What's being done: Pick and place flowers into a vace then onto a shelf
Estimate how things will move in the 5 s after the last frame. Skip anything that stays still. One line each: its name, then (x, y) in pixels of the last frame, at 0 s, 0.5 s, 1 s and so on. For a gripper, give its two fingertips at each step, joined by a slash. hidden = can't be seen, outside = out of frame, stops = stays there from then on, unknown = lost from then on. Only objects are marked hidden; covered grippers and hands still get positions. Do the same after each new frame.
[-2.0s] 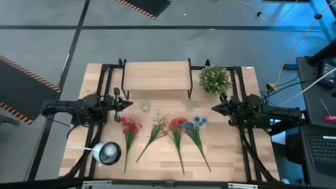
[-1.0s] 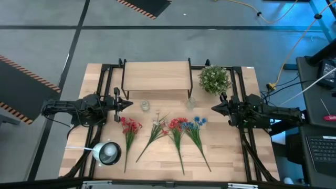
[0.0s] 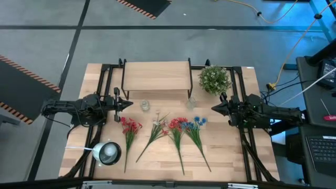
robot's right gripper: (212, 108)/(212, 108) (212, 108)/(212, 108) (212, 108)/(212, 108) (212, 108)/(212, 108) (211, 109)/(211, 109) (210, 104)/(210, 104) (203, 110)/(203, 110) (203, 121)/(203, 121) (205, 136)/(205, 136) (203, 142)/(203, 142) (202, 141)/(203, 140)

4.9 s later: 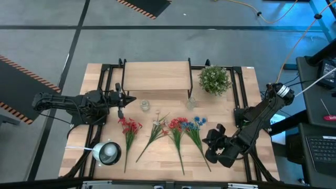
blue flower bunch: (196, 138) (196, 138) (196, 138) (196, 138) (196, 138) (196, 138) (196, 138) (195, 135) (197, 135) (201, 132) (205, 129)
robot's right gripper: (202, 141)/(203, 140) (201, 144)/(204, 138) (199, 149)/(204, 140) (197, 146)/(203, 138) (196, 146)/(202, 139) (195, 147)/(201, 140) (196, 145)/(201, 140) (198, 143)/(200, 142) (201, 142)/(201, 142) (207, 137)/(207, 137) (210, 136)/(210, 136)

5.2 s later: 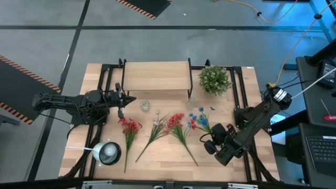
blue flower bunch: (207, 128) (208, 125) (207, 123) (207, 121) (207, 120) (208, 117) (209, 115) (205, 119) (198, 124) (195, 121) (194, 117)
red flower bunch: (181, 133) (182, 130) (182, 130) (182, 130) (182, 130) (182, 129) (184, 127) stops
robot's right gripper: (211, 135)/(212, 135) (212, 132)/(212, 131) (210, 130)/(210, 130) (212, 128)/(212, 128) (211, 127)/(211, 127) (210, 123)/(210, 123) (211, 120)/(211, 120) (210, 122)/(210, 122) (206, 131)/(206, 131) (202, 127)/(203, 127) (201, 124)/(201, 124)

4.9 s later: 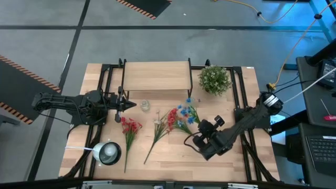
blue flower bunch: (195, 118) (190, 112) (190, 109) (194, 111) (200, 111) (202, 109) (204, 103) (203, 96) (198, 90) (193, 90) (188, 89)
robot's right gripper: (202, 125)/(202, 125) (197, 119)/(197, 119) (196, 115)/(196, 115) (201, 118)/(201, 118) (207, 117)/(207, 117) (207, 115)/(207, 115) (203, 107)/(203, 107) (198, 96)/(198, 96) (192, 91)/(192, 91) (189, 91)/(189, 91) (187, 92)/(187, 91)

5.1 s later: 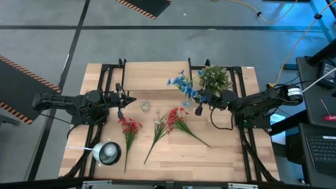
blue flower bunch: (187, 89) (190, 91) (192, 91) (190, 91) (191, 92) (192, 92) (193, 92) (193, 92) (194, 91) (199, 90) (199, 89)
robot's right gripper: (187, 92)/(187, 91) (190, 94)/(190, 94) (191, 94)/(191, 94) (189, 95)/(189, 95) (191, 96)/(191, 95) (190, 97)/(192, 93) (190, 97)/(193, 91) (187, 97)/(191, 91) (189, 95)/(193, 89) (193, 95)/(197, 88) (197, 99)/(201, 92)

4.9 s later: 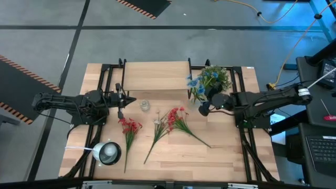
blue flower bunch: (200, 89) (199, 89) (198, 89) (197, 90) (200, 89) (207, 90) (207, 93) stops
robot's right gripper: (197, 97)/(201, 91) (201, 103)/(206, 97) (204, 112)/(207, 107) (202, 119)/(202, 118) (198, 130)/(198, 130) (195, 135)/(195, 135) (193, 138)/(194, 135) (190, 140)/(193, 132) (190, 138)/(194, 130) (188, 137)/(192, 130) (187, 134)/(191, 128)

